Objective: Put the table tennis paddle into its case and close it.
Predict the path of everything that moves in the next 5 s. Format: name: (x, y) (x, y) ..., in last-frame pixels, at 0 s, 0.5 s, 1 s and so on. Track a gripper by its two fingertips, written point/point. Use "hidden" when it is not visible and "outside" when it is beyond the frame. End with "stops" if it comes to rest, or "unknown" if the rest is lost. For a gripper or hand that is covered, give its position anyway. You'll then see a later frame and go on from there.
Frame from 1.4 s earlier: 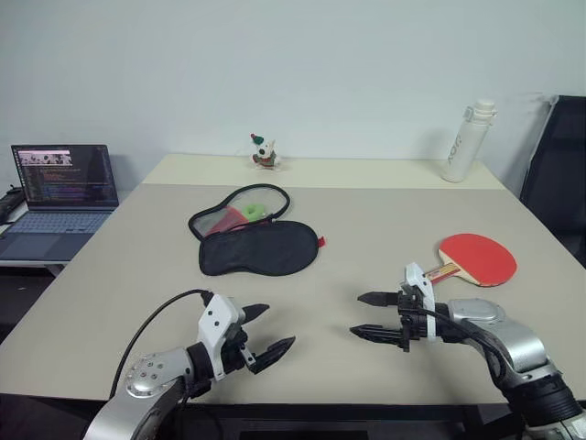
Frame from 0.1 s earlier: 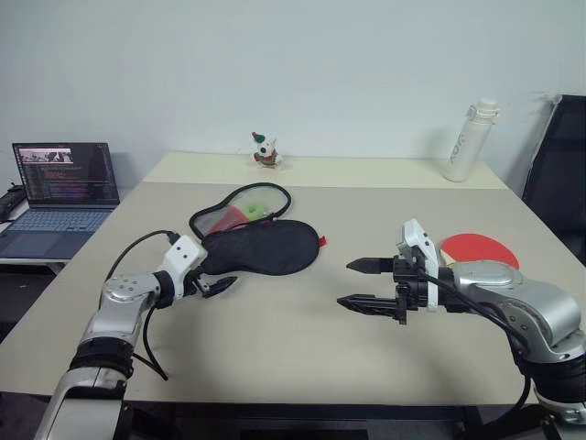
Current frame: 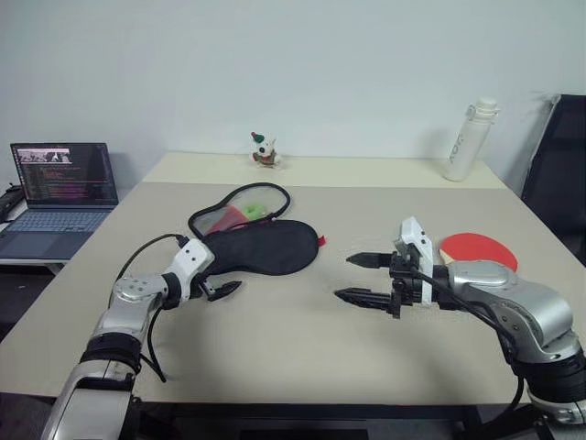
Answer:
red and black paddle case: (252, 231) (266, 234) (281, 238) (299, 239) (300, 237) (300, 239) (299, 240) (297, 239) (296, 240) (315, 248) (327, 254)
green ring zipper charm: (254, 211) (263, 213) (273, 215) (284, 218) (278, 218) (276, 218) (275, 218) (274, 218) (273, 219) (286, 222) (299, 226)
left gripper: (220, 265)/(242, 282) (247, 270)/(263, 282) (273, 275)/(284, 282) (309, 277)/(314, 280) (320, 264)/(331, 276) (250, 253)/(266, 266) (229, 244)/(246, 256) (226, 244)/(244, 255) (229, 247)/(246, 260) (246, 259)/(262, 273) (253, 263)/(266, 279)
right gripper: (346, 259)/(333, 292) (356, 249)/(340, 279) (365, 238)/(347, 265) (375, 229)/(353, 254) (385, 239)/(364, 260) (370, 252)/(343, 279) (333, 262)/(309, 285) (310, 271)/(298, 280) (304, 273)/(299, 277) (341, 274)/(338, 278) (363, 280)/(359, 284)

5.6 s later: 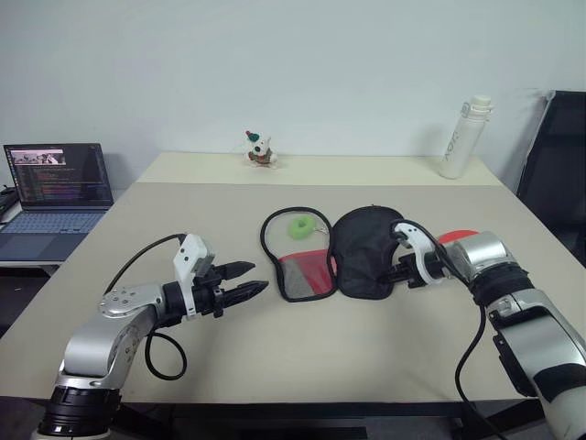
red table tennis paddle: (466, 258) (466, 258) (466, 258) (466, 258) (466, 258) (451, 235) (464, 236) (466, 258) (457, 256) (455, 250) (413, 203)
left gripper: (255, 265)/(269, 282) (260, 267)/(273, 286) (264, 268)/(276, 286) (272, 258)/(284, 277) (270, 259)/(281, 279) (270, 260)/(281, 280) (273, 261)/(283, 281) (279, 265)/(288, 285) (281, 263)/(291, 284) (278, 266)/(288, 287) (271, 273)/(281, 292)
right gripper: (380, 276)/(376, 280) (392, 261)/(386, 267) (428, 239)/(412, 251) (434, 249)/(416, 264) (427, 262)/(415, 272) (449, 258)/(439, 263) (474, 263)/(464, 267) (478, 297)/(471, 301) (459, 272)/(449, 278) (463, 270)/(456, 274) (417, 225)/(409, 229)

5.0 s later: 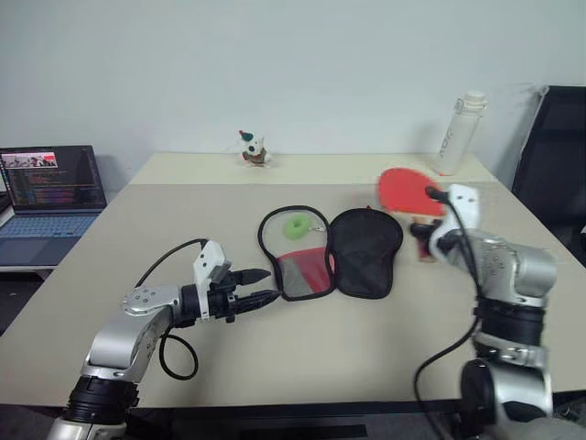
red and black paddle case: (331, 252) (334, 252) (335, 252) (335, 252) (336, 252) (337, 252) (338, 252) (339, 252) (355, 247) (369, 251) (373, 252)
red table tennis paddle: (413, 203) (381, 224) (372, 235) (369, 241) (370, 242) (371, 242) (373, 242) stops
green ring zipper charm: (297, 226) (301, 225) (301, 225) (301, 225) (302, 225) (303, 225) (304, 225) (304, 225) (310, 225) hidden (307, 226)
left gripper: (271, 273)/(281, 292) (273, 265)/(283, 284) (275, 254)/(286, 274) (274, 247)/(285, 267) (272, 249)/(281, 270) (267, 248)/(278, 269) (271, 256)/(278, 268) (274, 264)/(277, 267) (310, 228)/(314, 232) (369, 220)/(372, 223) (305, 240)/(307, 243)
right gripper: (417, 225)/(409, 229) (385, 245)/(379, 248) (376, 256)/(370, 259) (373, 261)/(365, 265) (374, 262)/(361, 267) (379, 258)/(350, 265) (387, 246)/(363, 257) (396, 233)/(375, 248) (433, 241)/(414, 262) (451, 234)/(428, 248) (399, 254)/(392, 259)

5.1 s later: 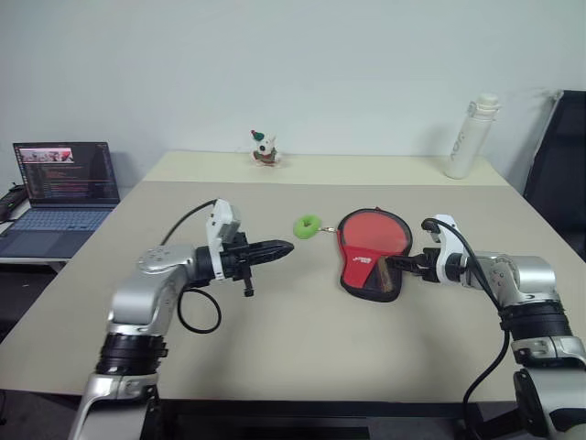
red and black paddle case: (374, 252) (369, 252) (363, 251) (335, 271) (324, 304) (326, 320) stops
red table tennis paddle: (376, 242) (370, 242) (363, 242) (335, 261) (325, 290) (327, 304) stops
green ring zipper charm: (307, 226) (303, 227) (297, 227) (285, 233) (275, 253) (272, 265) (272, 266) (275, 265) stops
left gripper: (292, 244)/(294, 247) (277, 256)/(279, 259) (270, 266)/(272, 269) (254, 297)/(256, 301) (251, 316)/(253, 320) (254, 322)/(255, 325) (253, 326)/(255, 330) (251, 298)/(260, 309) (249, 271)/(266, 288) (253, 248)/(277, 268) (261, 255)/(277, 268)
right gripper: (389, 258)/(385, 261) (382, 260)/(379, 264) (375, 261)/(372, 265) (348, 282)/(344, 286) (342, 313)/(339, 317) (347, 329)/(344, 333) (348, 335)/(345, 340) (342, 314)/(329, 327) (336, 292)/(313, 313) (329, 280)/(300, 305) (328, 277)/(300, 301)

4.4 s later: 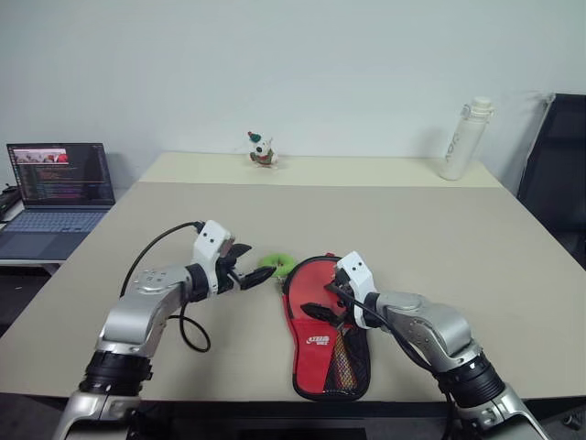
green ring zipper charm: (277, 265) (279, 265) (280, 266) (282, 266) (294, 245) (325, 237) (358, 237) (366, 260) (371, 269) stops
left gripper: (252, 247)/(277, 268) (260, 253)/(277, 268) (268, 260)/(278, 268) (274, 266)/(278, 269) (286, 243)/(291, 246) (319, 233)/(322, 236) (354, 228)/(360, 233) (364, 227)/(380, 237) (325, 205)/(341, 216) (300, 236)/(312, 249) (316, 268)/(327, 293)
right gripper: (330, 280)/(300, 306) (329, 278)/(300, 302) (328, 275)/(300, 298) (325, 275)/(299, 298) (324, 278)/(299, 301) (324, 283)/(300, 306) (324, 288)/(300, 311) (323, 289)/(299, 312) (327, 290)/(302, 315) (348, 293)/(325, 318) (369, 272)/(350, 294)

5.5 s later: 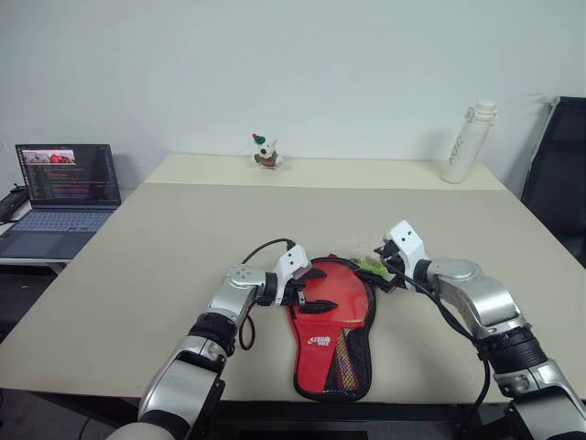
red and black paddle case: (331, 325) (331, 325) (337, 326) (343, 327) (351, 329) (354, 340) (357, 351) (351, 349) (345, 349) (345, 349) (340, 347)
red table tennis paddle: (332, 309) (332, 309) (338, 310) (344, 311) (352, 313) (356, 323) (360, 333) (353, 332) (347, 331) (347, 331) (341, 329)
green ring zipper charm: (374, 270) (371, 270) (376, 269) (416, 272) (439, 327) (431, 366) (424, 405) (387, 423) (385, 423) (384, 423) (379, 420)
left gripper: (327, 274)/(338, 305) (327, 275)/(338, 305) (332, 280)/(342, 313) (339, 284)/(346, 317) (352, 285)/(360, 319) (358, 287)/(367, 321) (365, 289)/(373, 324) (356, 283)/(367, 317) (289, 283)/(297, 317) (268, 296)/(278, 330) (266, 294)/(277, 328)
right gripper: (375, 250)/(353, 271) (368, 260)/(355, 272) (371, 268)/(365, 272) (413, 269)/(408, 272) (434, 324)/(428, 331) (429, 363)/(423, 373) (423, 403)/(418, 416) (390, 393)/(394, 425) (383, 277)/(372, 286) (385, 289)/(375, 296) (379, 288)/(372, 292)

